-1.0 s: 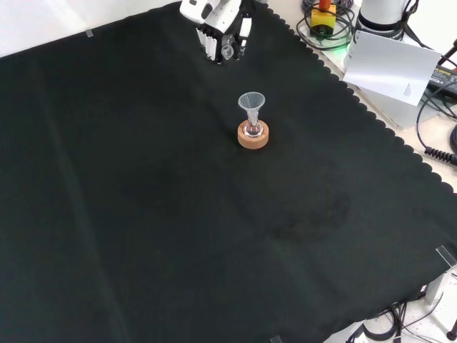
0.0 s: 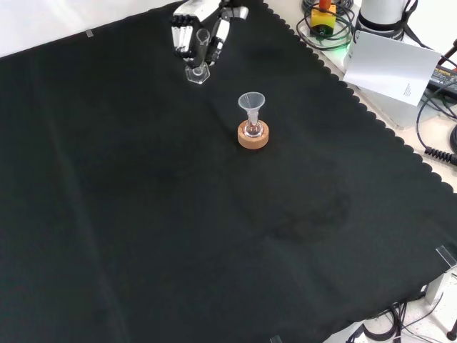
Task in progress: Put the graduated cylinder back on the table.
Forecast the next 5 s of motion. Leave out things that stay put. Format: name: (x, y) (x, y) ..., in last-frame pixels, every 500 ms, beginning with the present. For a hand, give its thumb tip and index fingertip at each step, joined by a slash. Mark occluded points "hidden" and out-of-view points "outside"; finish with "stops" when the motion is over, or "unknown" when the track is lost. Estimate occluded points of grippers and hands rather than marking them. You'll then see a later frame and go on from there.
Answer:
clear graduated cylinder: (200, 56) (178, 69) (171, 87) (168, 102) (168, 112) (168, 117) (170, 120) (172, 123) (172, 123) (170, 123) (168, 123)
five-fingered robot hand: (211, 62)/(191, 60) (188, 76)/(170, 76) (180, 92)/(163, 92) (177, 106)/(160, 107) (177, 116)/(160, 117) (176, 121)/(159, 122) (178, 124)/(161, 125) (180, 127)/(163, 128) (182, 127)/(162, 129) (181, 123)/(154, 127) (179, 112)/(140, 114)

